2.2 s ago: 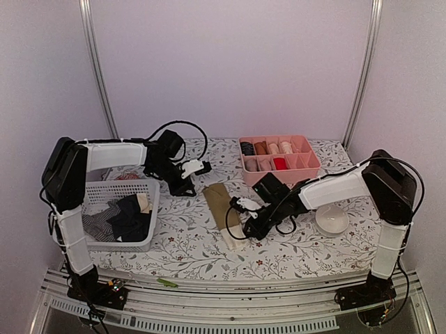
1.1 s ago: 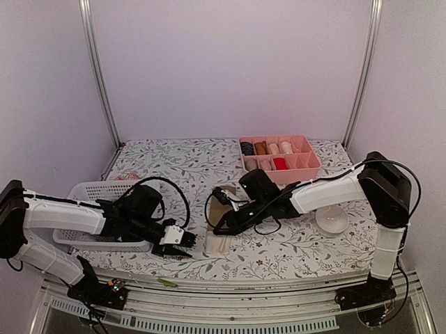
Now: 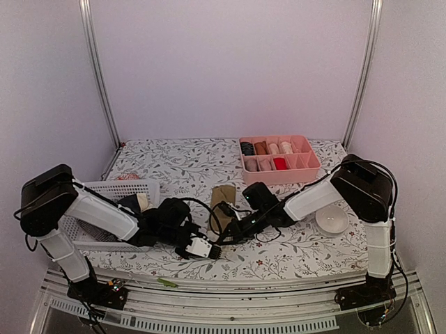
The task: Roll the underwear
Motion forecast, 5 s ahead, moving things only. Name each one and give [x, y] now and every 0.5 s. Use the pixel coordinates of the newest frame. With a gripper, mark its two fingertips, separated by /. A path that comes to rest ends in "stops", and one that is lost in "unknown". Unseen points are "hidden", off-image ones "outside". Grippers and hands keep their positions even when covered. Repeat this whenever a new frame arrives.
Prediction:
tan underwear with cream waistband: [221, 221] [216, 227] [213, 226] [213, 221] [212, 221] [212, 222] stops
robot's left gripper: [212, 243]/[210, 249] [206, 258]/[205, 258] [209, 245]/[208, 246] [206, 233]/[206, 233] [202, 233]/[202, 234] [199, 222]/[199, 229] [188, 221]/[187, 232] [205, 242]/[200, 254] [206, 241]/[204, 247] [204, 246]/[203, 248] [204, 247]/[204, 247]
robot's right gripper: [218, 244]/[219, 244] [223, 246]/[224, 246] [232, 227]/[234, 227] [234, 225]/[236, 225] [228, 225]/[230, 225] [221, 227]/[223, 228] [208, 240]/[210, 240] [205, 241]/[207, 241] [211, 232]/[213, 232] [230, 232]/[237, 227] [212, 249]/[216, 235]

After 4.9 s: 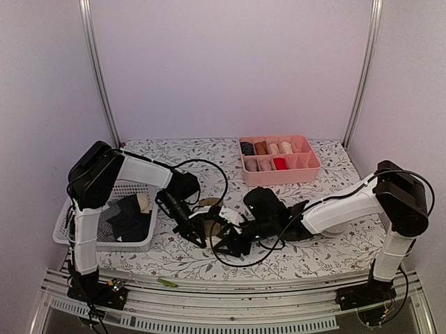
tan underwear with cream waistband: [210, 224] [210, 225] [215, 230] [221, 237] [221, 238] [222, 238] [223, 239] [223, 240] [222, 242] [220, 244] [220, 246]
robot's left gripper: [204, 247]/[204, 247] [204, 248]/[203, 248] [207, 221]/[204, 230] [183, 170]/[187, 194] [197, 241]/[190, 268] [213, 253]/[208, 268] [213, 258]/[212, 260] [216, 258]/[215, 260] [214, 261]/[213, 262] [213, 262]/[212, 263] [202, 210]/[199, 220]
robot's right gripper: [214, 249]/[219, 236] [212, 251]/[213, 247] [215, 257]/[215, 256] [223, 262]/[223, 261] [223, 261]/[224, 261] [223, 260]/[223, 260] [224, 253]/[227, 253] [243, 244]/[250, 238] [219, 258]/[225, 245] [219, 264]/[220, 261] [216, 266]/[216, 265]

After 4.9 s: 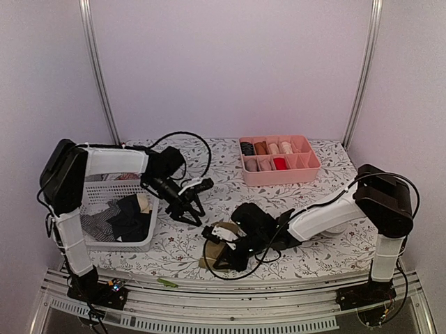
robot's left gripper: [204, 216]/[201, 226] [189, 227]/[184, 246] [206, 257]/[199, 275] [214, 259]/[211, 267] [213, 262]/[212, 265] [216, 257]/[215, 258] [215, 256]/[214, 257] [208, 226]/[202, 237] [183, 172]/[186, 202] [201, 249]/[196, 271] [215, 256]/[212, 264]
robot's right gripper: [215, 266]/[216, 265] [219, 264]/[219, 264] [219, 263]/[220, 263] [219, 263]/[220, 263] [236, 239]/[241, 236] [242, 260]/[247, 250] [224, 264]/[226, 256] [222, 267]/[223, 265] [222, 266]/[222, 265] [221, 264]/[222, 264] [221, 262]/[221, 262]

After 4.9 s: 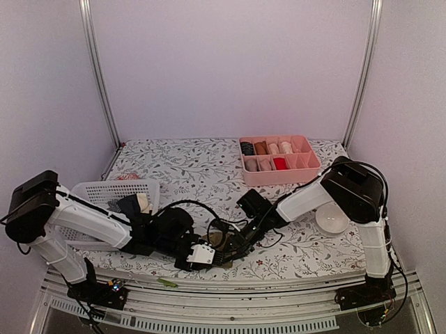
tan underwear with cream waistband: [217, 251] [219, 251] [219, 247] [218, 246] [216, 247] [211, 249] [209, 250] [209, 250] [211, 246] stops
robot's left gripper: [214, 254]/[211, 266] [216, 257]/[215, 261] [217, 251]/[216, 252] [217, 251]/[217, 251] [212, 229]/[210, 234] [184, 223]/[181, 240] [202, 249]/[196, 267] [206, 251]/[205, 255] [208, 244]/[207, 247] [209, 244]/[208, 245] [209, 242]/[207, 243]
robot's right gripper: [221, 262]/[221, 263] [238, 243]/[242, 243] [248, 246]/[252, 236] [222, 257]/[225, 247] [222, 257]/[222, 256] [218, 254]/[219, 254] [213, 254]/[214, 254] [214, 252]/[216, 253] [235, 240]/[243, 238] [210, 248]/[216, 235] [216, 248]/[217, 246]

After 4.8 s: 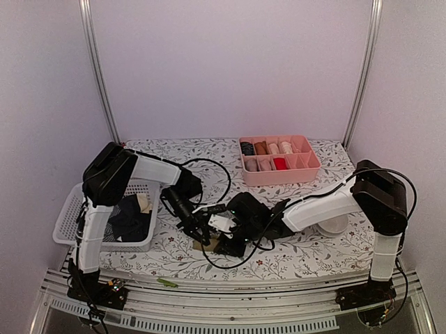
tan underwear with cream waistband: [210, 244] [212, 250] [213, 255] [214, 255] [218, 254] [223, 250] [223, 250] [221, 250] [220, 250] [234, 238] [273, 179]
robot's left gripper: [209, 244]/[207, 245] [201, 206]/[199, 214] [198, 238]/[194, 251] [211, 247]/[207, 261] [215, 250]/[213, 255] [216, 245]/[215, 248] [218, 248]/[217, 250] [219, 249]/[218, 250] [219, 248]/[218, 249] [209, 205]/[207, 218] [199, 176]/[201, 192]
robot's right gripper: [215, 252]/[218, 243] [219, 255]/[220, 253] [220, 259]/[222, 258] [220, 259]/[222, 258] [229, 255]/[231, 255] [254, 241]/[262, 237] [236, 257]/[245, 242] [225, 261]/[231, 243] [224, 258]/[226, 250] [231, 255]/[233, 252] [274, 179]/[277, 178]

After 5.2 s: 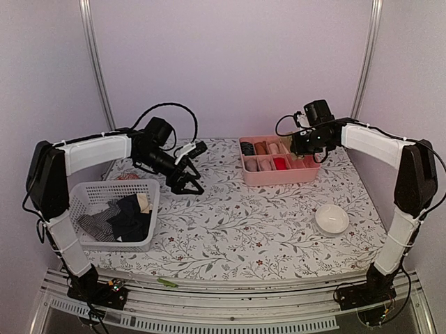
tan underwear with cream waistband: [293, 145] [295, 161] [295, 164] stops
gray striped underwear: [101, 221] [101, 221] [101, 221] [101, 221] [101, 221] [101, 221] [101, 221] [101, 221] [101, 221] [100, 211] [99, 198]
robot's left gripper: [199, 177]/[202, 192] [197, 181]/[201, 194] [195, 180]/[199, 193] [191, 178]/[197, 190] [180, 166]/[188, 180] [142, 122]/[155, 133] [102, 176]/[117, 181] [93, 207]/[102, 213] [100, 210]/[106, 214] [101, 223]/[106, 226] [91, 183]/[91, 184]
robot's right gripper: [292, 149]/[295, 149] [295, 163]/[299, 162] [292, 169]/[295, 169] [290, 170]/[297, 171] [291, 163]/[304, 164] [299, 110]/[323, 115] [307, 142]/[328, 147] [303, 162]/[320, 171] [299, 158]/[316, 166] [298, 155]/[315, 164] [297, 151]/[314, 160]

